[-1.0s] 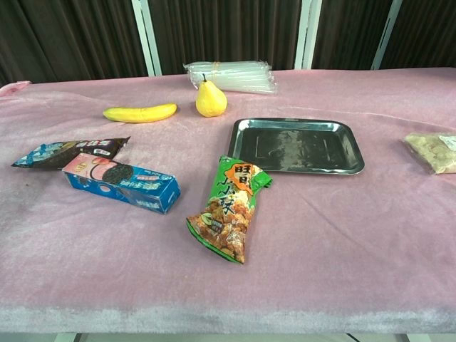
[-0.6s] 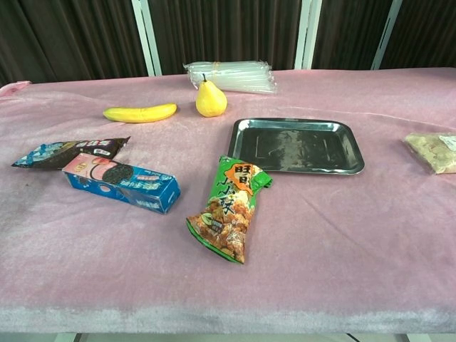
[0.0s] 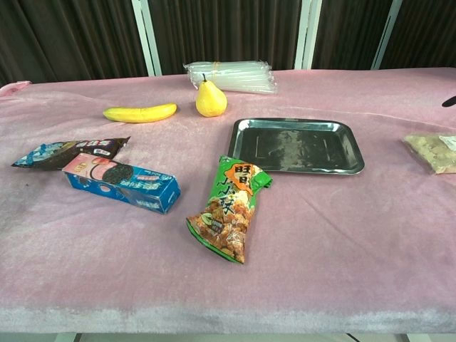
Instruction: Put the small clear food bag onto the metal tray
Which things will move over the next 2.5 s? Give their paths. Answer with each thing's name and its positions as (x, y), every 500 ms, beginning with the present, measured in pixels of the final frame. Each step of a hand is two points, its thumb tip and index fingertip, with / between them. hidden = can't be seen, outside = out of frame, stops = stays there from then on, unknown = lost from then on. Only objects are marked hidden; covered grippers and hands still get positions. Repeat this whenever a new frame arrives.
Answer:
small clear food bag: (442, 152) (442, 152) (447, 115) (379, 93) (321, 147) (321, 147)
five-fingered robot hand: (443, 105)/(455, 61) (442, 168)/(424, 133) (440, 117)/(443, 87) (372, 81)/(374, 39) (346, 88)/(341, 9) outside

